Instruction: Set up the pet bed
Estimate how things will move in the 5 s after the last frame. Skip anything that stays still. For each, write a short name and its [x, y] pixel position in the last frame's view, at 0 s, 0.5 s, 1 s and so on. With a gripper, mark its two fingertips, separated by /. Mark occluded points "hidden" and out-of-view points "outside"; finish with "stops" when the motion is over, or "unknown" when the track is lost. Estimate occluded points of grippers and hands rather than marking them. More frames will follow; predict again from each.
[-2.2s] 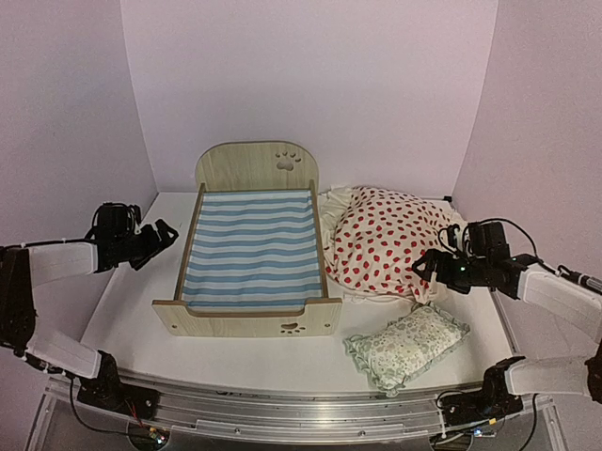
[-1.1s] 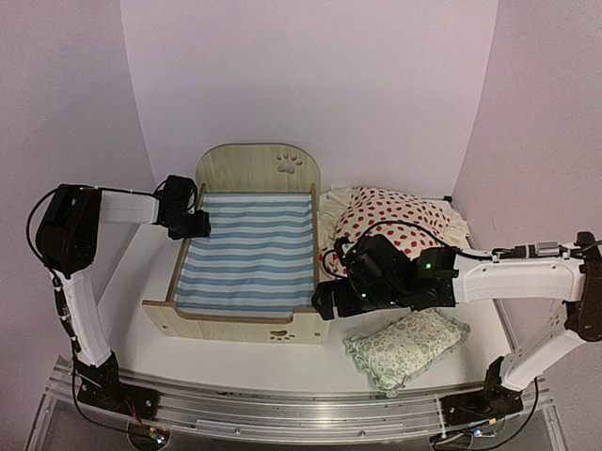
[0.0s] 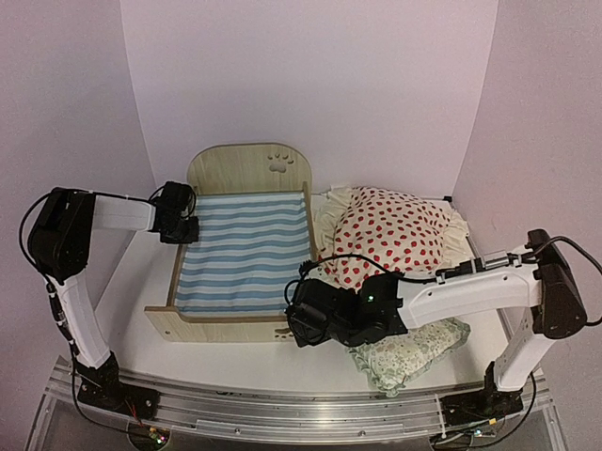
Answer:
wooden pet bed with striped base: [245, 250] [219, 246] [211, 234] [222, 225] [236, 221] [250, 216] [277, 228] [301, 240] [300, 226] [301, 220] [298, 227]
ruffled strawberry-print cushion: [390, 241] [389, 242] [386, 244] [389, 244] [396, 242] [402, 241] [421, 245] [439, 249] stops
robot's left gripper: [185, 236]/[189, 236] [145, 261]/[149, 259] [148, 258]/[151, 254] [160, 255]/[164, 250] [191, 256]/[194, 249] [215, 254]/[220, 244] [257, 274]/[274, 254] [283, 293]/[309, 280] [271, 269]/[304, 266] [263, 270]/[291, 272] [254, 261]/[286, 265]
robot's right gripper: [296, 322]/[337, 306] [298, 280]/[336, 269] [301, 247]/[334, 238] [310, 228]/[341, 224] [368, 236]/[403, 233] [388, 252]/[424, 253] [410, 256]/[445, 259] [418, 241]/[450, 252] [419, 218]/[448, 237] [400, 256]/[429, 274] [382, 269]/[408, 283]

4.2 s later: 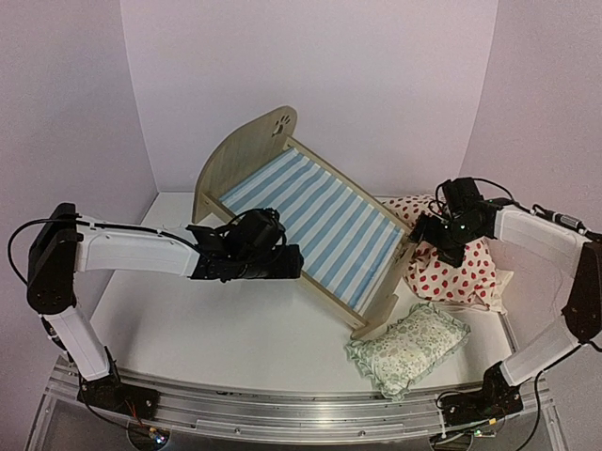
wooden pet bed with striped base: [303, 216] [300, 223] [296, 230] [293, 237] [287, 231] [273, 224] [266, 221] stops
ruffled strawberry-print cushion: [441, 251] [442, 251] [443, 252] [444, 252] [439, 251] [425, 244] [419, 239] [419, 239] [419, 238] [418, 235] [414, 224]
robot's left gripper: [270, 264]/[302, 263] [263, 270]/[290, 271] [237, 240]/[275, 250] [196, 185]/[229, 196] [204, 190]/[219, 195] [180, 209]/[190, 210] [172, 212]/[192, 213] [164, 202]/[197, 201] [168, 209]/[202, 210] [173, 214]/[207, 216] [180, 214]/[211, 217]
robot's right gripper: [410, 238]/[439, 257] [392, 262]/[421, 280] [381, 269]/[401, 279] [389, 263]/[397, 267] [382, 255]/[389, 258] [360, 229]/[366, 232] [339, 227]/[363, 235] [379, 214]/[413, 219] [427, 257]/[460, 261] [420, 273]/[446, 280] [428, 262]/[429, 263]

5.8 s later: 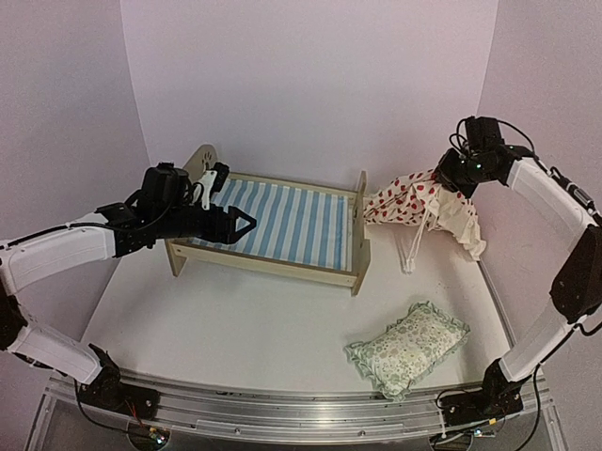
wooden pet bed with striped base: [266, 224] [279, 239] [281, 242] [282, 243] [282, 243] [287, 241] [301, 233] [299, 225] [299, 217] [300, 219] [301, 223]
ruffled strawberry-print cushion: [428, 205] [447, 213] [448, 238] [450, 254] [450, 258] [450, 258] [454, 256] [452, 254] [461, 244] [480, 227] [487, 216]
robot's left gripper: [232, 220]/[256, 225] [262, 234]/[284, 235] [251, 198]/[279, 206] [351, 289]/[374, 314] [357, 311]/[380, 335] [358, 315]/[361, 317] [359, 309]/[362, 311] [355, 292]/[358, 294] [354, 278]/[357, 280] [355, 279]/[358, 281] [360, 288]/[363, 290]
robot's right gripper: [438, 178]/[438, 179] [448, 158]/[449, 159] [463, 193]/[464, 194] [456, 235]/[457, 236] [457, 240]/[457, 241] [456, 246]/[457, 247] [462, 249]/[463, 249] [486, 250]/[487, 250] [495, 223]/[496, 224] [516, 169]/[516, 169] [514, 142]/[514, 143]

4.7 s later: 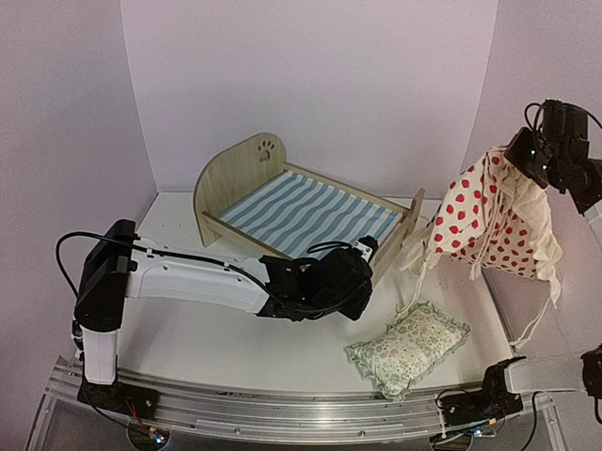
wooden pet bed with striped base: [300, 220] [302, 226] [303, 231] [305, 230] [303, 231] [298, 233] [297, 234] [297, 234] [300, 233] [299, 231] [293, 228]
ruffled strawberry-print cushion: [488, 220] [487, 212] [486, 204] [489, 198] [489, 197] [488, 200] [487, 205] [484, 212] [483, 217] [483, 197] [455, 165]
robot's left gripper: [356, 284]/[360, 286] [361, 292]/[364, 294] [362, 298]/[365, 301] [362, 297]/[374, 305] [350, 281]/[375, 304] [339, 256]/[364, 290] [293, 170]/[325, 195] [220, 137]/[251, 152] [220, 161]/[236, 168] [236, 169]/[239, 170] [217, 178]/[220, 178]
robot's right gripper: [516, 150]/[517, 150] [513, 142]/[514, 142] [516, 132]/[517, 133] [522, 120]/[523, 121] [518, 126]/[518, 127] [519, 127]/[520, 127] [520, 131]/[520, 132] [516, 140]/[517, 141] [516, 152]/[517, 153] [515, 139]/[516, 140] [486, 93]/[487, 94]

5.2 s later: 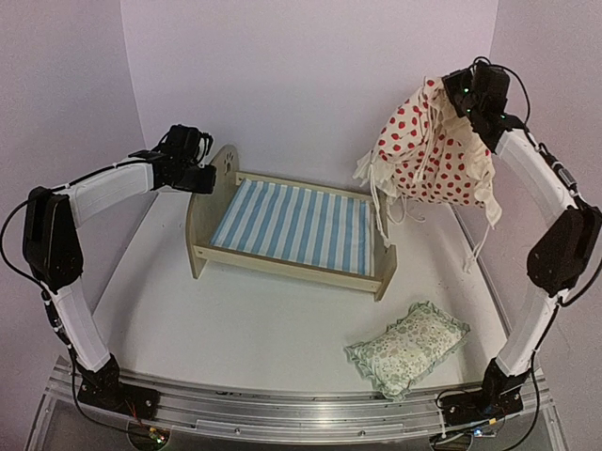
wooden pet bed with striped base: [289, 225] [286, 228] [286, 228] [302, 230] [318, 231] stops
ruffled strawberry-print cushion: [432, 153] [379, 161] [350, 213] [363, 213] [375, 213] [376, 213] [378, 213] [380, 213] [383, 213] [383, 208] [358, 187]
robot's left gripper: [207, 184]/[210, 184] [204, 189]/[208, 189] [196, 194]/[227, 193] [200, 190]/[235, 189] [231, 178]/[265, 176] [259, 173]/[289, 173] [300, 227]/[327, 224] [323, 228]/[346, 222] [343, 230]/[350, 228] [344, 204]/[344, 204] [314, 143]/[314, 143]
robot's right gripper: [450, 77]/[450, 78] [356, 108]/[357, 109] [335, 191]/[336, 191] [304, 233]/[332, 238] [345, 195]/[383, 194] [408, 191]/[443, 198] [434, 200]/[454, 221] [424, 202]/[434, 226] [425, 199]/[425, 200] [428, 173]/[428, 173] [396, 137]/[396, 138]

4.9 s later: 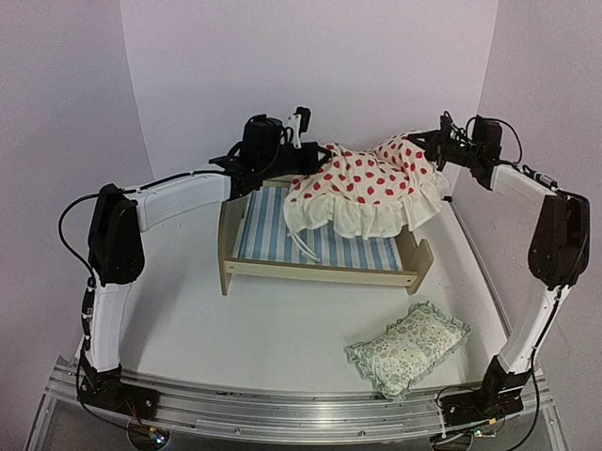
ruffled strawberry-print cushion: [367, 186] [302, 192] [315, 203] [322, 206] [325, 225] [321, 226] [325, 235] [325, 236] [329, 233] [328, 236] [326, 238]
robot's left gripper: [327, 155]/[327, 155] [274, 129]/[274, 129] [275, 150]/[275, 150] [280, 151]/[280, 151] [291, 185]/[293, 185] [280, 180]/[283, 180] [281, 185]/[283, 185] [282, 189]/[284, 188] [288, 198]/[290, 197] stops
robot's right gripper: [408, 139]/[408, 139] [358, 178]/[358, 179] [378, 185]/[379, 185] [383, 190]/[384, 190] [381, 198]/[384, 200] [364, 188]/[386, 198] [317, 234]/[347, 234] [308, 264]/[338, 262] [330, 238]/[358, 242] [298, 245]/[328, 248] [270, 246]/[301, 250]

